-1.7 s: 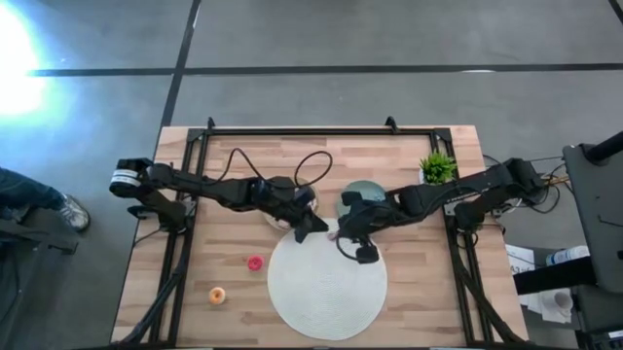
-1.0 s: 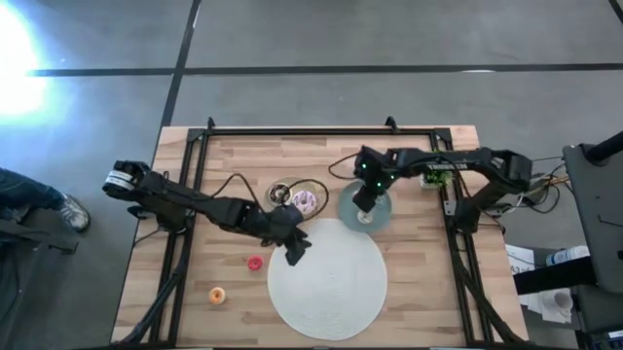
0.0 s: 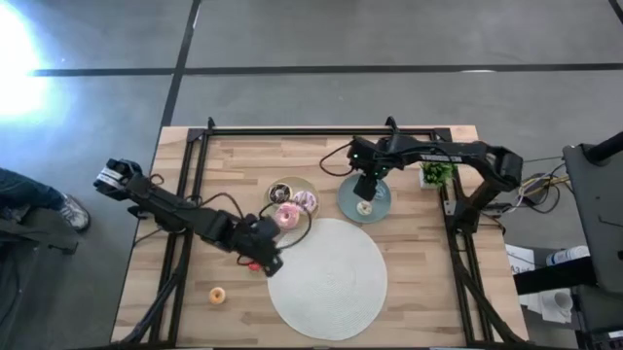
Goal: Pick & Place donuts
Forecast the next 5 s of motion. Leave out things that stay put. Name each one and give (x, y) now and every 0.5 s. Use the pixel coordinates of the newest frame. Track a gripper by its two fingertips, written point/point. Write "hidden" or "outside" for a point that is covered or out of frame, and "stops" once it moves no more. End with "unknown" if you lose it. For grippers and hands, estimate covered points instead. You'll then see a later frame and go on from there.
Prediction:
small pinkish-red donut: (255, 262) hidden hidden hidden hidden (343, 187) hidden hidden (358, 197) stops
robot's left gripper: (278, 244)/(282, 251) (255, 267)/(257, 276) (257, 264)/(259, 273) (258, 263)/(258, 263) (319, 219)/(319, 219) (353, 194)/(353, 194) (353, 191)/(354, 193) (351, 193)/(353, 202) (355, 200)/(356, 210) (361, 196)/(362, 206) (361, 196)/(362, 206)
robot's right gripper: (364, 182)/(368, 174) (370, 185)/(373, 175) (373, 190)/(377, 181) (373, 191)/(376, 182) (384, 186)/(388, 177) (395, 195)/(399, 187) (397, 196)/(401, 188) (397, 196)/(402, 188) (381, 207)/(385, 203) (369, 195)/(369, 195) (359, 192)/(359, 192)

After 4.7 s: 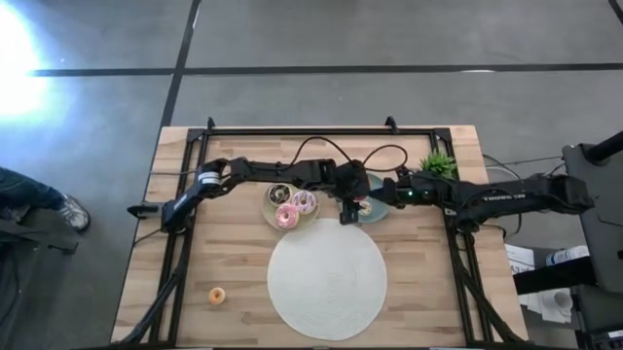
robot's left gripper: (361, 196)/(362, 206) (358, 197)/(358, 207) (355, 196)/(356, 207) (349, 199)/(350, 209) (324, 211)/(325, 223) (302, 212)/(307, 221) (291, 215)/(296, 223) stops
robot's right gripper: (367, 194)/(367, 194) (357, 195)/(357, 195) (362, 198)/(363, 198) (363, 201)/(364, 200) (376, 208)/(377, 207) (369, 212)/(370, 209) (361, 214)/(359, 203) (359, 210)/(356, 202) (361, 205)/(361, 202) (350, 189)/(350, 189) (350, 191)/(350, 190)

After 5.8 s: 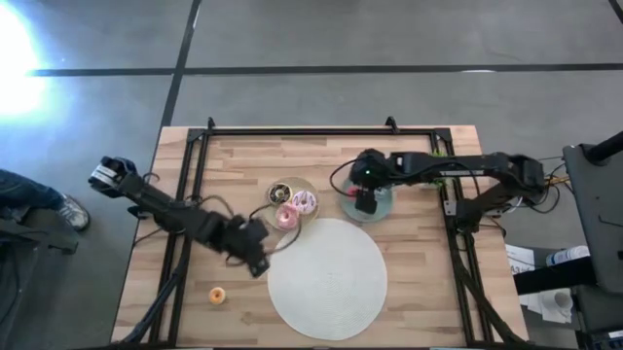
small orange donut: (217, 296) hidden hidden hidden hidden hidden hidden (278, 256) (300, 246) (321, 239) (324, 237)
robot's left gripper: (264, 244)/(269, 253) (220, 286)/(230, 291) (220, 303)/(231, 308) (215, 299)/(226, 304) (217, 297)/(228, 301) (221, 299)/(225, 301) (248, 285)/(248, 285) (280, 261)/(280, 261) (301, 247)/(301, 247) (322, 243)/(322, 243) (324, 238)/(324, 238)
robot's right gripper: (352, 193)/(355, 179) (351, 200)/(354, 187) (351, 203)/(353, 190) (351, 203)/(353, 190) (351, 203)/(353, 190) (351, 203)/(353, 190) (350, 213)/(351, 200) (329, 233)/(325, 219) (325, 242)/(318, 225) (327, 242)/(320, 226) (331, 244)/(323, 229)

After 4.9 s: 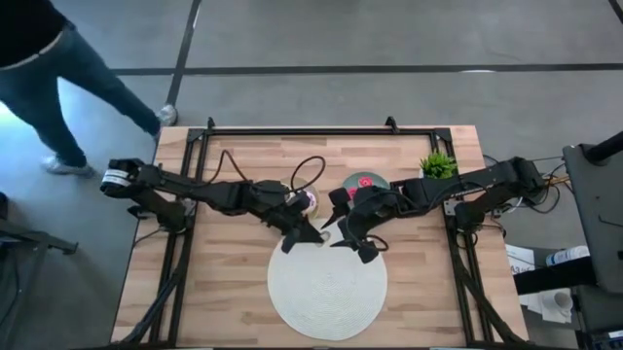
small orange donut: (323, 237) (325, 236) hidden hidden hidden hidden hidden (371, 205) stops
robot's left gripper: (323, 240)/(323, 240) (325, 236)/(325, 236) (326, 232)/(326, 234) (319, 225)/(322, 232) (313, 227)/(317, 234) (313, 225)/(318, 232) (313, 225)/(317, 232) (303, 240)/(306, 248) (284, 232)/(288, 241) (276, 230)/(275, 240) (251, 211)/(249, 220)
robot's right gripper: (331, 245)/(323, 229) (330, 242)/(324, 231) (328, 235)/(328, 234) (364, 207)/(364, 206) (379, 204)/(379, 204) (375, 212)/(375, 211) (370, 201)/(372, 193) (378, 206)/(379, 196) (397, 213)/(398, 206) (406, 229)/(402, 220) (397, 215)/(396, 208)

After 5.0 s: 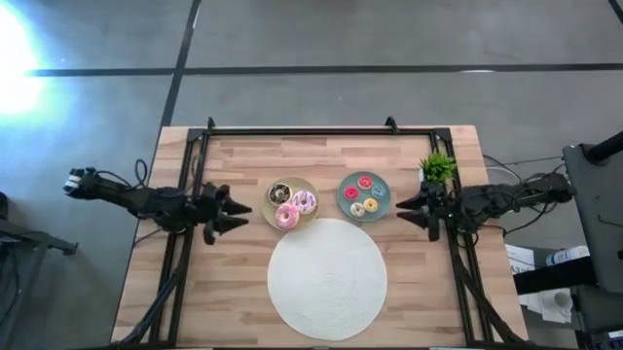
robot's left gripper: (251, 211)/(249, 220) (239, 201)/(236, 211) (237, 192)/(234, 202) (236, 195)/(233, 206) (241, 196)/(239, 209) (247, 199)/(246, 211) (247, 205)/(245, 216) stops

